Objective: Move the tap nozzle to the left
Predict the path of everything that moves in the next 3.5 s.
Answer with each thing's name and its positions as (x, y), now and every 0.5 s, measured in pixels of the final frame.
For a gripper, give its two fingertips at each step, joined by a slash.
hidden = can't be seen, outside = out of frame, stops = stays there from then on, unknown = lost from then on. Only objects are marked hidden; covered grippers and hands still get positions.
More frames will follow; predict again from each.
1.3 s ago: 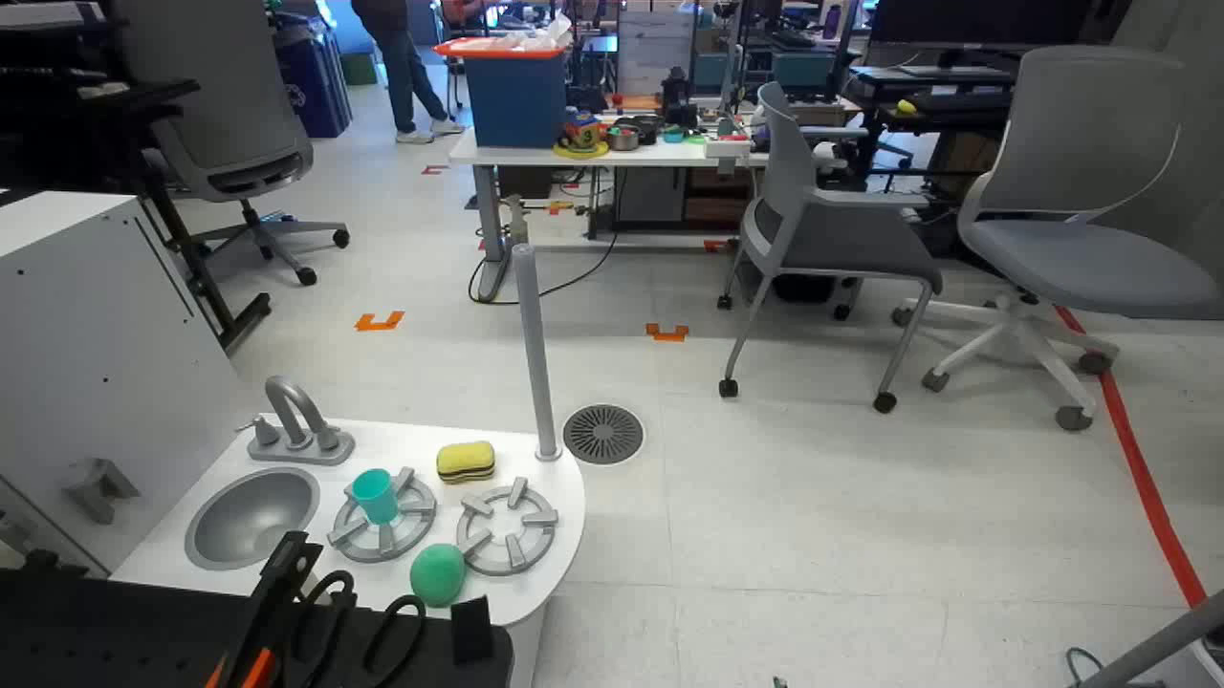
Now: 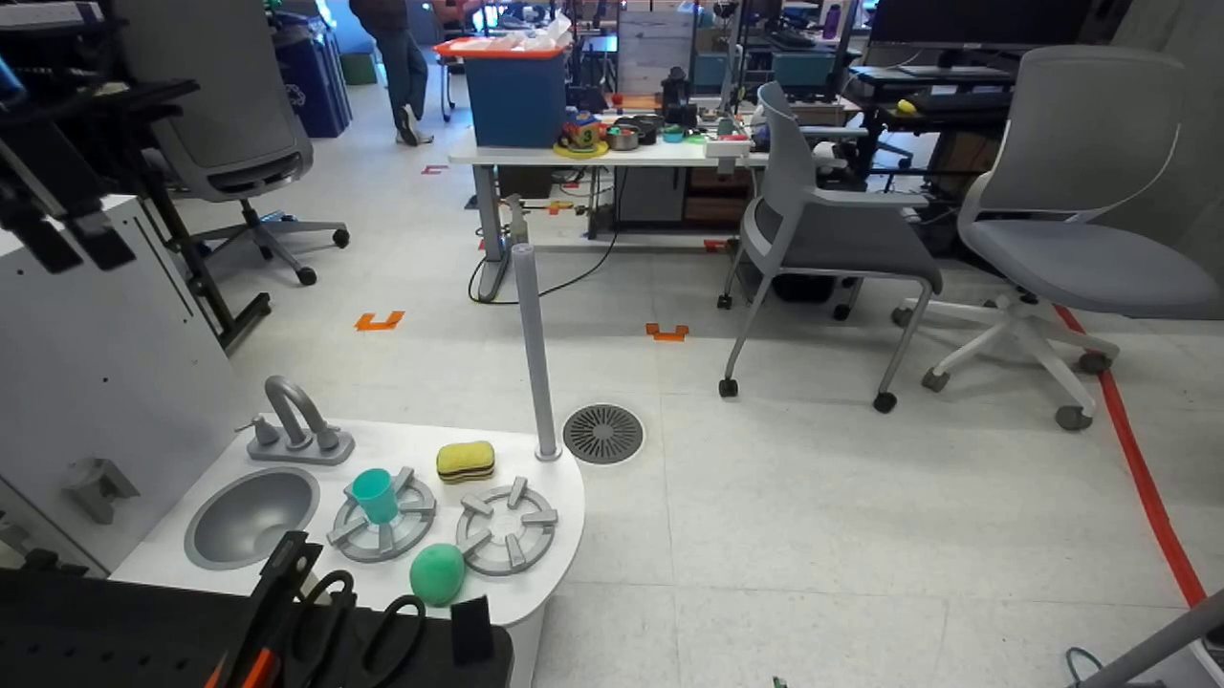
gray tap nozzle: (296, 405) (296, 405) (296, 405) (296, 405) (291, 407) (281, 411) (272, 411) (268, 409)
gripper: (126, 261)/(78, 267) (259, 360)/(209, 359) (314, 396)/(264, 403) (308, 386)/(255, 401) (297, 384)/(240, 402) (295, 396)/(237, 410) (267, 448)/(208, 450) (192, 477)/(138, 462)

